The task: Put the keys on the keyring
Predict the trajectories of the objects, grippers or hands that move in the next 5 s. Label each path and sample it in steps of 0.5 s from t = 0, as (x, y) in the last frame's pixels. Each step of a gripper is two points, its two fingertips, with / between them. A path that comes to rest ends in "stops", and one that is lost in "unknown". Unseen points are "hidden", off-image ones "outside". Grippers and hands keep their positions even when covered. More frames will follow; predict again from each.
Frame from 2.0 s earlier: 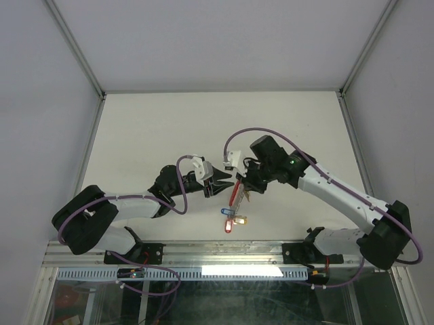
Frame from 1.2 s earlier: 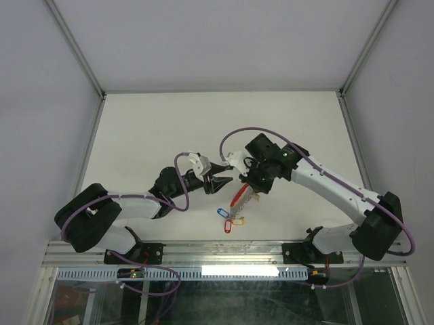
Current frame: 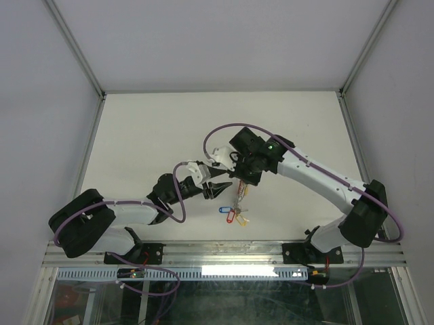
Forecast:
single key with yellow tag: (245, 190) (243, 190) (241, 190) (241, 190) (239, 190) (236, 190) stops
robot's left gripper: (227, 172)/(232, 182) (233, 176)/(236, 184) (235, 178)/(237, 184) (237, 182)/(238, 184) stops
robot's right gripper: (246, 182)/(246, 182) (242, 183)/(242, 183) (240, 183)/(240, 183) (240, 183)/(240, 183) (240, 186)/(241, 177) (247, 174)/(253, 166) (240, 184)/(244, 179) (237, 186)/(240, 182) (236, 185)/(238, 182) (235, 187)/(236, 185) (235, 185)/(235, 185)

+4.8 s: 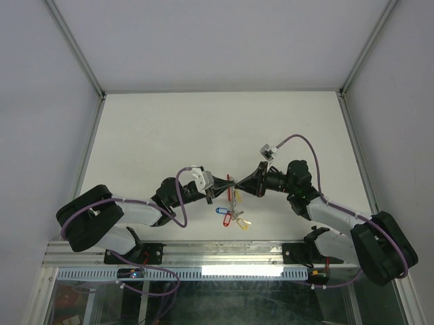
single key with yellow tag: (238, 194) (235, 192) (239, 191) (240, 190) (243, 185) (243, 185) (253, 179) (269, 180) (274, 184) (273, 186) hidden
robot's left gripper: (234, 183)/(234, 184) (234, 183)/(234, 184) (234, 183)/(234, 184) (234, 182)/(235, 185) (233, 180)/(235, 186) (232, 180)/(234, 186) (226, 171)/(231, 178) (224, 170)/(230, 176) (222, 169)/(228, 176) (222, 169)/(228, 175) (220, 164)/(231, 175)
robot's right gripper: (235, 185)/(235, 185) (237, 185)/(237, 185) (240, 184)/(240, 184) (242, 183)/(242, 183) (243, 179)/(243, 179) (245, 177)/(245, 177) (255, 169)/(255, 169) (275, 175)/(275, 175) (277, 183)/(286, 184) (261, 183)/(274, 184) (252, 188)/(264, 191)

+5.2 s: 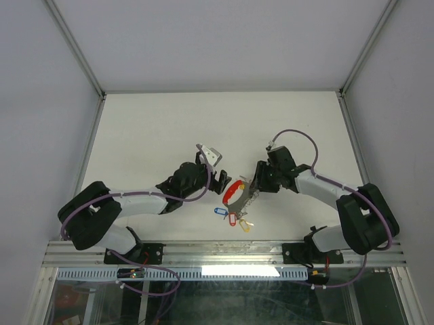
red-handled keyring with tagged keys: (239, 200) (233, 203) (226, 202) (228, 201) (231, 201) (230, 201) (228, 202) (228, 201) (228, 200) (227, 200) (227, 204)
robot's left gripper: (216, 166)/(231, 178) (204, 169)/(223, 178) (200, 168)/(218, 177) (206, 167)/(220, 179) (214, 180)/(222, 197) (221, 183)/(225, 196) (225, 188)/(227, 194) (227, 186)/(228, 191) (228, 188)/(228, 189) stops
robot's right gripper: (250, 187)/(259, 189) (248, 192)/(248, 192) (238, 184)/(238, 184) (237, 181)/(237, 181) (234, 187)/(234, 187) (229, 192)/(229, 192) (226, 190)/(226, 190) (225, 189)/(225, 189) (225, 189)/(225, 189) (225, 191)/(225, 190) (231, 194)/(230, 187)

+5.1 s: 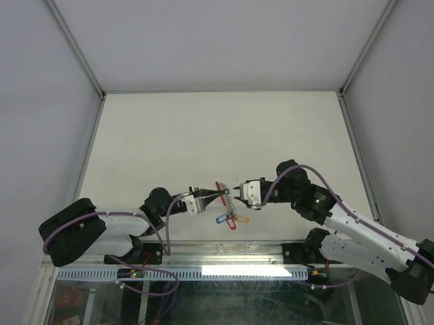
robot's left gripper: (225, 191)/(225, 192) (225, 196)/(226, 197) (226, 196)/(226, 197) (226, 196)/(226, 197) (226, 196)/(226, 197) (226, 196)/(226, 197) (225, 192)/(227, 201) (228, 190)/(229, 198) (231, 191)/(231, 196) (231, 193)/(231, 194) (222, 188)/(223, 189)
robot's right gripper: (233, 197)/(233, 190) (232, 198)/(232, 192) (229, 196)/(228, 193) (230, 200)/(229, 196) (228, 201)/(228, 198) (227, 198)/(227, 197) (232, 197)/(232, 197) (232, 195)/(232, 195) (231, 195)/(231, 195) (231, 194)/(231, 194) (233, 189)/(238, 172)

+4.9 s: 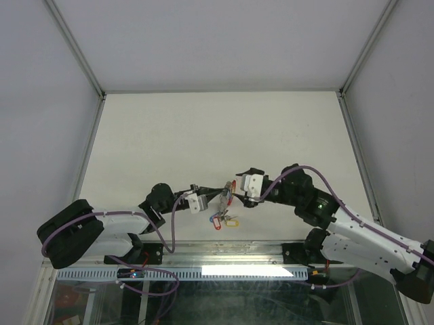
red-handled keyring with tagged keys: (225, 203) (222, 201) (222, 203) (222, 206) (221, 210) (221, 208) (224, 206) (217, 207) (214, 208) (218, 206) (221, 191)
single key with yellow tag: hidden (273, 187) (273, 187) (273, 187) (273, 187) (273, 187) (273, 187) (273, 187) (273, 186) (273, 185) (273, 174)
robot's left gripper: (223, 189)/(224, 190) (222, 187)/(222, 188) (223, 189)/(223, 190) (222, 197)/(222, 198) (224, 201)/(224, 202) (224, 197)/(224, 197) (224, 196)/(224, 197) (223, 199)/(223, 200) (223, 199)/(223, 200) (223, 197)/(224, 198) (226, 172)/(227, 173)
robot's right gripper: (232, 192)/(235, 176) (235, 178)/(249, 171) (275, 174)/(287, 180) (277, 179)/(287, 186) (277, 180)/(286, 188) (280, 183)/(286, 190) (282, 185)/(286, 191) (280, 182)/(282, 187) (281, 182)/(282, 185) (280, 182)/(280, 182) (277, 158)/(277, 158)

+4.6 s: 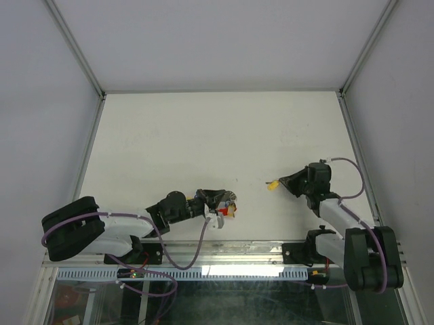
red-handled keyring with tagged keys: (220, 204) (222, 187) (223, 187) (223, 191) (219, 190) (217, 188) stops
single key with yellow tag: (273, 184) (272, 171) (255, 174) (236, 181) (229, 178) (225, 178) (223, 176) (220, 175) stops
robot's left gripper: (225, 191)/(226, 192) (223, 166)/(223, 167) (220, 173)/(221, 174) (219, 173)/(219, 174) (219, 172)/(219, 173) (218, 171)/(218, 172) (214, 168)/(215, 169) stops
robot's right gripper: (280, 178)/(280, 178) (276, 160)/(276, 160) (255, 166)/(255, 166) (235, 173)/(235, 173) (226, 172)/(226, 172) (223, 171)/(223, 171) (222, 171)/(222, 171) (219, 169)/(219, 169) (218, 168)/(218, 168) stops

